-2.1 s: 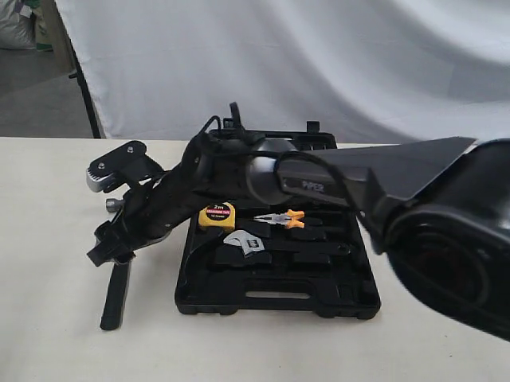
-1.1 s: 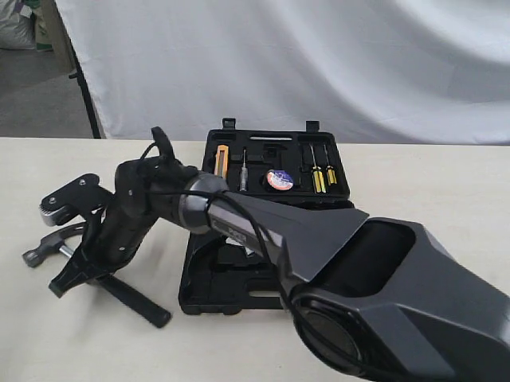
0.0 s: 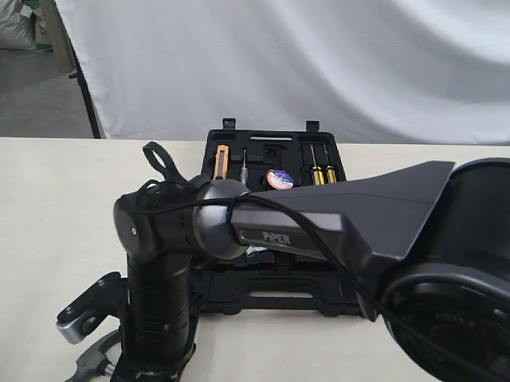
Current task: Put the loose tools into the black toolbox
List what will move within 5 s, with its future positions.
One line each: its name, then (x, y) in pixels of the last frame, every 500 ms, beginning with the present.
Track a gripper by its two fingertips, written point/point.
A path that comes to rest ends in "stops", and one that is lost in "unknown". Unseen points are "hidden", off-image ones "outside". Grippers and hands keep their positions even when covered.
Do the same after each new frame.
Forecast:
claw hammer with black handle: (139, 379) (139, 379) (139, 380) (138, 380) (137, 380) (173, 366) (246, 303) (289, 256) (280, 267) (279, 265) (279, 263)
robot's right gripper: outside outside outside outside/(127, 356) outside/(105, 364) outside/(122, 366) (183, 262)/(191, 248) (227, 264)/(229, 251) (226, 273)/(226, 260) (225, 281)/(225, 246) (213, 241)/(213, 239)

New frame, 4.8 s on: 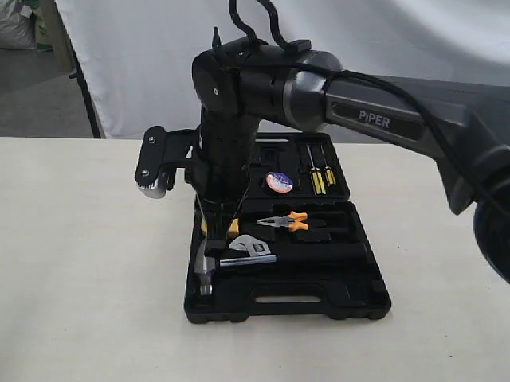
claw hammer with black handle: (279, 260) (280, 267) (280, 269) (280, 269) (280, 272) (280, 271) (280, 270) (280, 270) (280, 270) (280, 270) (280, 275)
robot's right gripper: (214, 230)/(216, 210) (218, 266)/(218, 266) (219, 264)/(219, 264) (238, 253)/(238, 253) (240, 273)/(240, 273) (238, 254)/(238, 254) (229, 259)/(229, 259) (229, 253)/(229, 253) (245, 299)/(245, 299) (252, 278)/(252, 278) (260, 280)/(260, 280)

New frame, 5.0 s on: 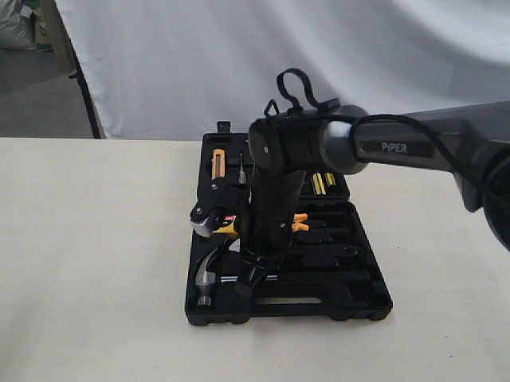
robot's right gripper: (260, 280)/(260, 280) (259, 253)/(259, 253) (265, 189)/(265, 189) (345, 104)/(345, 104) (438, 23)/(438, 23) (476, 152)/(476, 152) (485, 293)/(485, 293) (495, 292)/(495, 292) outside outside outside

